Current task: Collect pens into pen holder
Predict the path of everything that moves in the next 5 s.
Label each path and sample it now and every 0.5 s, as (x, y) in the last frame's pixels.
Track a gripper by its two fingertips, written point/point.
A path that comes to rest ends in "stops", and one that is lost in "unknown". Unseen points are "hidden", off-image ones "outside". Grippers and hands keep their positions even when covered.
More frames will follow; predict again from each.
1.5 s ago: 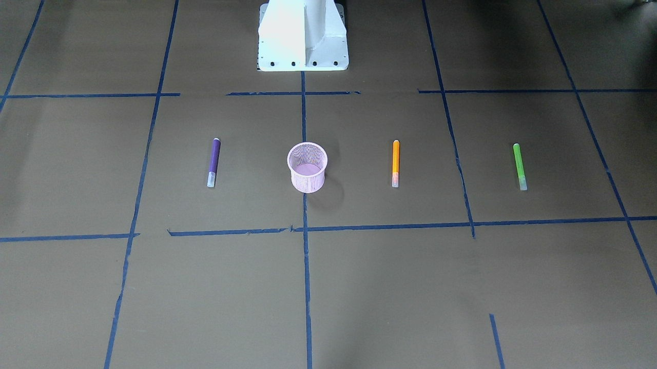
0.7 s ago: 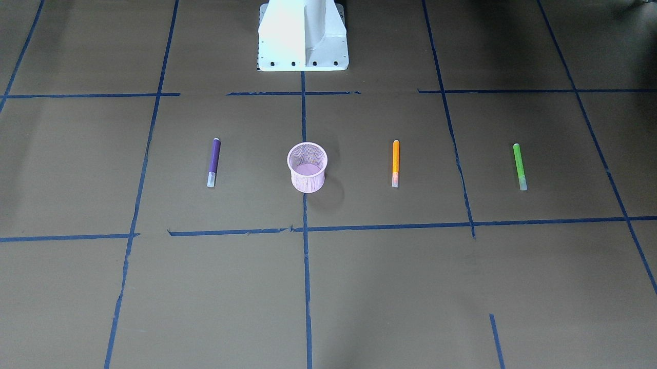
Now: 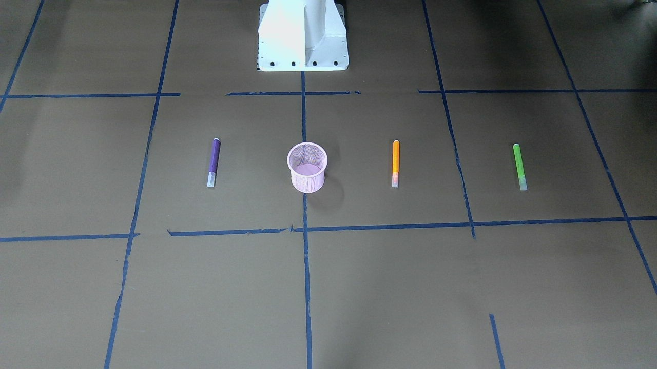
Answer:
robot's left gripper: outside outside outside/(656, 136) outside/(656, 136) outside/(631, 148) (605, 177)/(568, 171) (556, 184)/(521, 177) (541, 182)/(506, 178) (540, 184)/(506, 179) (538, 186)/(505, 183) (534, 187)/(507, 184)

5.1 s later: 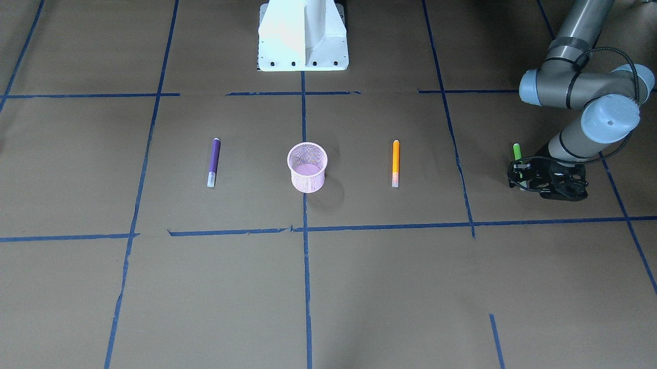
green pen: (519, 166) (518, 166) (513, 172) (502, 193) (426, 191) (346, 188) (316, 172) (312, 166) (311, 161) stops
robot's left gripper: (531, 187)/(509, 185) (520, 187)/(514, 187) (518, 188)/(512, 187) (506, 218)/(498, 216) (441, 231)/(433, 229) (352, 206)/(343, 203) (313, 185)/(305, 182) (310, 179)/(303, 176) (309, 172)/(303, 169) (309, 171)/(302, 168) (318, 173)/(291, 161)

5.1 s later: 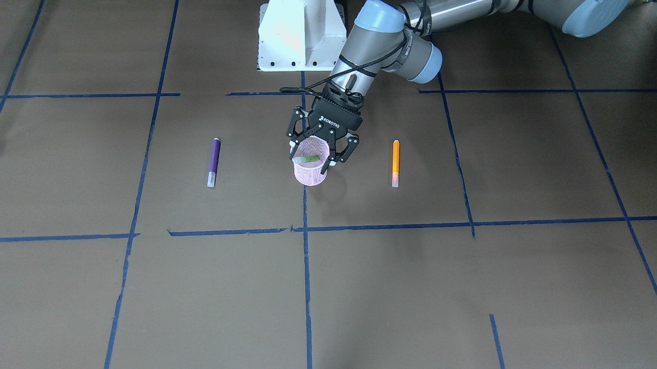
yellow pen: hidden hidden hidden hidden hidden hidden hidden hidden (49, 159) (165, 149) (257, 135)
robot's left gripper: (319, 173)/(290, 159) (343, 183)/(304, 166) (379, 182)/(339, 170) (403, 173)/(362, 165) (422, 171)/(382, 164) (440, 168)/(401, 162) (430, 168)/(393, 160) (424, 185)/(389, 175) (417, 184)/(384, 175) (412, 181)/(379, 172) (410, 181)/(377, 172)
robot's right gripper: outside outside outside outside outside outside outside outside (60, 157)/(51, 161) (171, 151)/(162, 155) (267, 138)/(258, 141)

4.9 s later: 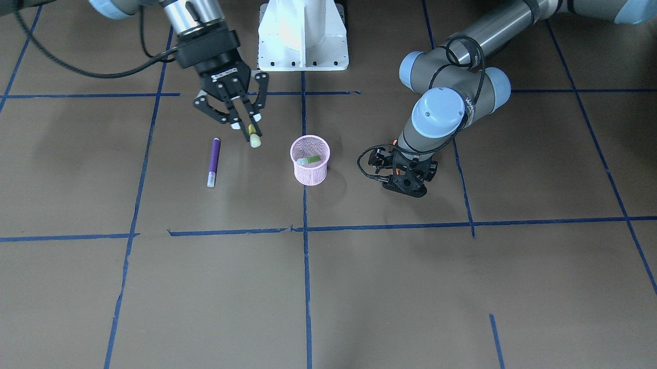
orange pen: (395, 164) (395, 164) (395, 164) (395, 164) (395, 164) (395, 164) (395, 164) (397, 168) (400, 173) (398, 177) (379, 178)
yellow pen: (254, 134) (276, 141) (298, 148) (313, 153) (310, 156) stops
robot's left gripper: (411, 181)/(378, 172) (410, 181)/(377, 171) (409, 180)/(376, 171) (409, 180)/(376, 170) (408, 179)/(376, 170) (408, 179)/(376, 170) (408, 180)/(376, 170) (395, 178)/(387, 175) (397, 182)/(391, 180) (404, 192)/(398, 190) (382, 192)/(374, 190)
robot's right gripper: (255, 139)/(247, 142) (305, 147)/(297, 150) (321, 159)/(314, 163) (321, 162)/(314, 165) (322, 163)/(308, 168) (331, 154)/(296, 168) (292, 150)/(248, 165) (259, 156)/(214, 169) (216, 166)/(171, 179) (203, 177)/(160, 188) (221, 171)/(182, 178)

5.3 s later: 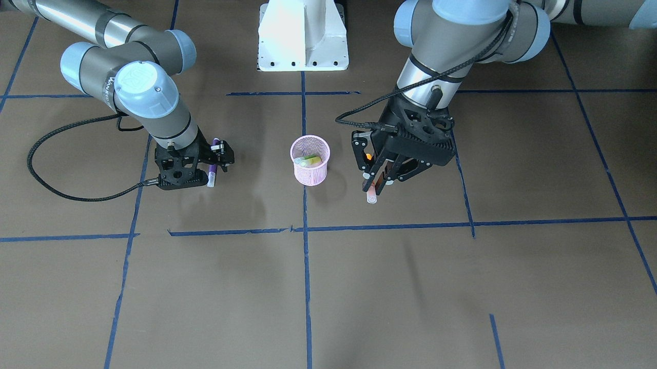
orange pen: (370, 178) (357, 184) (345, 185) (336, 178) (326, 170) (319, 162) (319, 155) stops
robot's left gripper: (373, 193)/(364, 191) (365, 200)/(356, 198) (337, 198)/(328, 195) (325, 192)/(316, 190) (334, 190)/(326, 188) (324, 175)/(316, 172) (322, 165)/(316, 163) (319, 161)/(312, 158) (328, 159)/(300, 148) (347, 166)/(309, 152) (403, 184)/(361, 172)

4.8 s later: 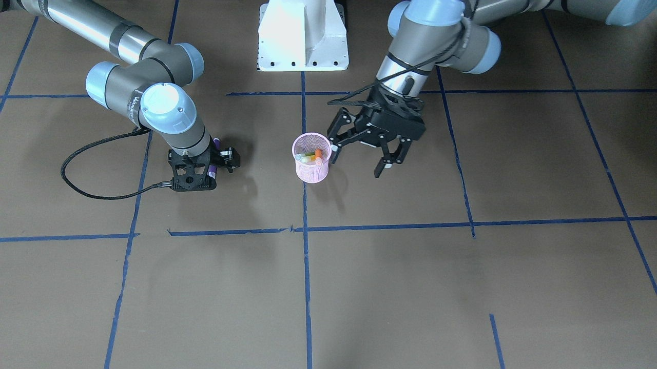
purple pen: (214, 163) (214, 163) (213, 163) (211, 165) (212, 167) (215, 178) (231, 175) (256, 163) (282, 150) (302, 145) (312, 144)
robot's left gripper: (370, 176)/(330, 163) (451, 191)/(407, 179) (537, 197)/(489, 184) (596, 207)/(548, 193) outside/(624, 209) outside outside outside stops
robot's right gripper: (230, 171)/(195, 173) (227, 172)/(198, 173) (220, 174)/(205, 174) (214, 176)/(207, 176) (216, 180)/(210, 180) (219, 192)/(212, 193) (232, 208)/(224, 209) (244, 187)/(234, 189) (282, 161)/(274, 163) (315, 142)/(307, 144) (319, 155)/(311, 157)

